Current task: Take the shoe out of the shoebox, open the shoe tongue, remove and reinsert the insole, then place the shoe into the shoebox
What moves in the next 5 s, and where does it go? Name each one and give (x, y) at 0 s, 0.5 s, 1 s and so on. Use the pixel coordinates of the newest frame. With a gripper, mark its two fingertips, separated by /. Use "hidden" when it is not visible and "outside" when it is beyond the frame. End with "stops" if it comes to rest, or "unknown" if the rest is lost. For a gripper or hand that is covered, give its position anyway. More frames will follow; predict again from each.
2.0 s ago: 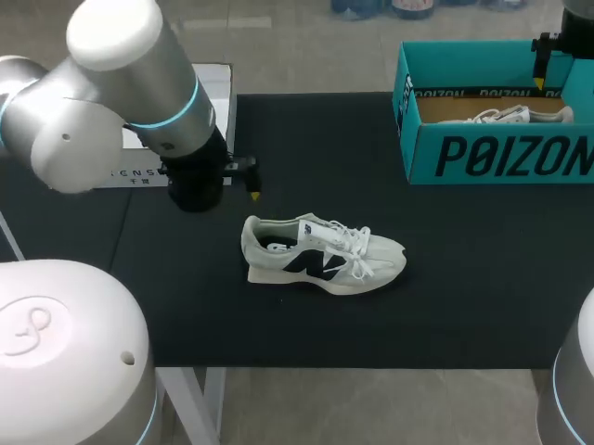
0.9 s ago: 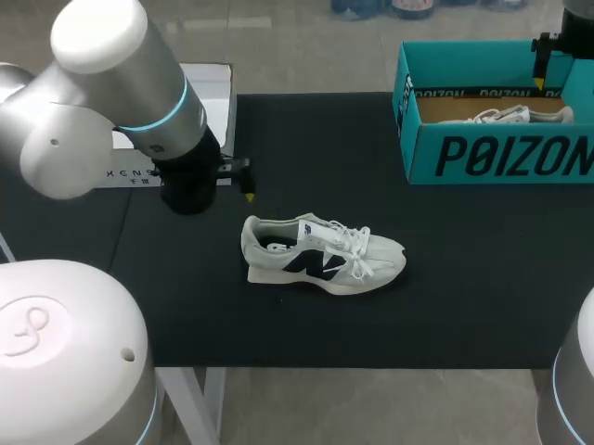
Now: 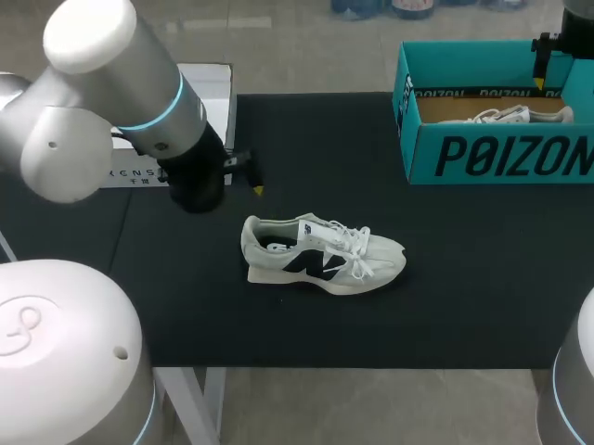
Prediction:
robot's left gripper: (255, 191)/(207, 201) (252, 194)/(211, 222) (221, 202)/(193, 244) (217, 211)/(203, 259) (214, 215)/(201, 264) (214, 220)/(203, 269) stops

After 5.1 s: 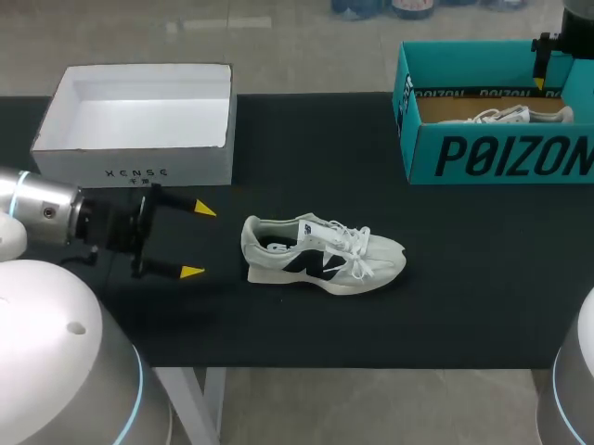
robot's left gripper: (214, 219)/(203, 269) (213, 220)/(203, 270) (220, 229)/(212, 277) (219, 232)/(212, 276) (230, 236)/(223, 277) (242, 233)/(234, 272) (255, 232)/(247, 271) (260, 234)/(253, 272) (259, 237)/(252, 275) (267, 237)/(261, 275) (266, 239)/(261, 277)

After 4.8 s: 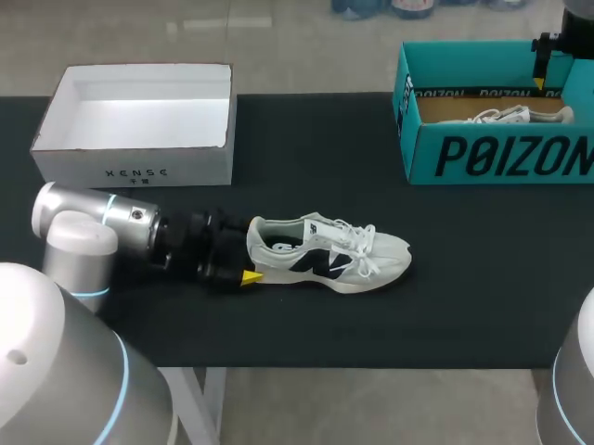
robot's right gripper: (543, 86)/(592, 90) (543, 86)/(592, 90) (543, 86)/(592, 90) (531, 93)/(580, 97) (477, 130)/(529, 131) (452, 155)/(506, 156) (454, 155)/(507, 156) (451, 158)/(504, 160) (401, 191)/(456, 193) (356, 204)/(412, 205) (329, 219)/(382, 223)

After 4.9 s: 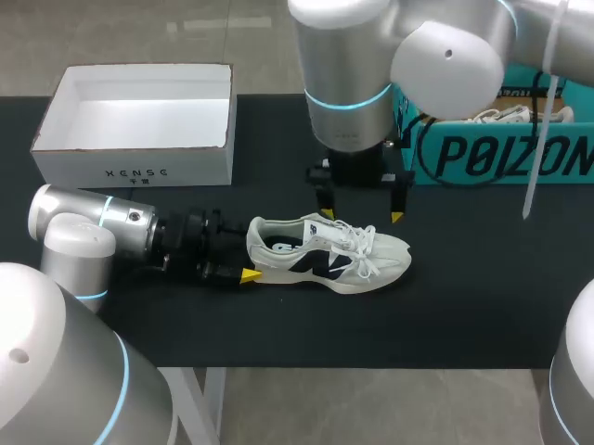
robot's right gripper: (336, 216)/(389, 219) (314, 230)/(366, 232) (294, 241)/(343, 238) (295, 237)/(342, 232) (303, 237)/(341, 233) (322, 230)/(326, 230) (342, 216)/(343, 216) (366, 212)/(368, 213) (355, 211)/(382, 214) (330, 203)/(380, 199) (315, 219)/(361, 194)

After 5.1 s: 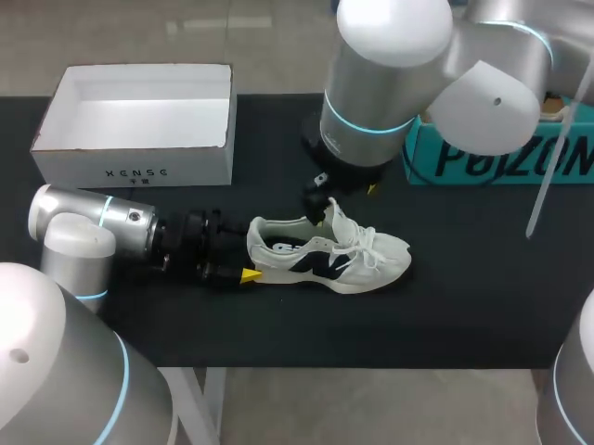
robot's right gripper: (317, 221)/(360, 193) (326, 230)/(348, 188) (316, 244)/(314, 199) (302, 235)/(303, 224) (313, 231)/(313, 230) (318, 225)/(318, 225) (314, 234)/(314, 234) (315, 241)/(315, 241) (317, 248)/(319, 231) (313, 264)/(317, 237) (313, 270)/(315, 256)

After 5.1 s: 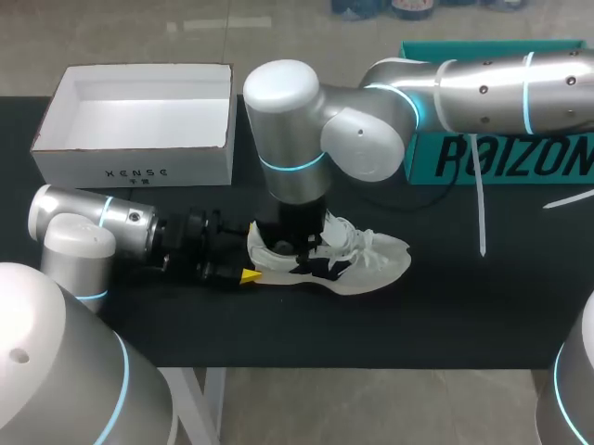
black insole: (329, 259) (329, 259) (329, 255) (329, 248) (328, 237) (316, 231) (294, 220) (278, 177) (276, 149) (275, 145) (270, 132)
robot's right gripper: (314, 268)/(316, 259) (317, 264)/(317, 262) (320, 249)/(320, 248) (321, 227)/(321, 226) (328, 218)/(329, 218) (315, 211)/(315, 210) (286, 206)/(286, 206) (267, 156)/(267, 156) (267, 126)/(268, 125) (267, 125)/(267, 125) (264, 115)/(264, 114)

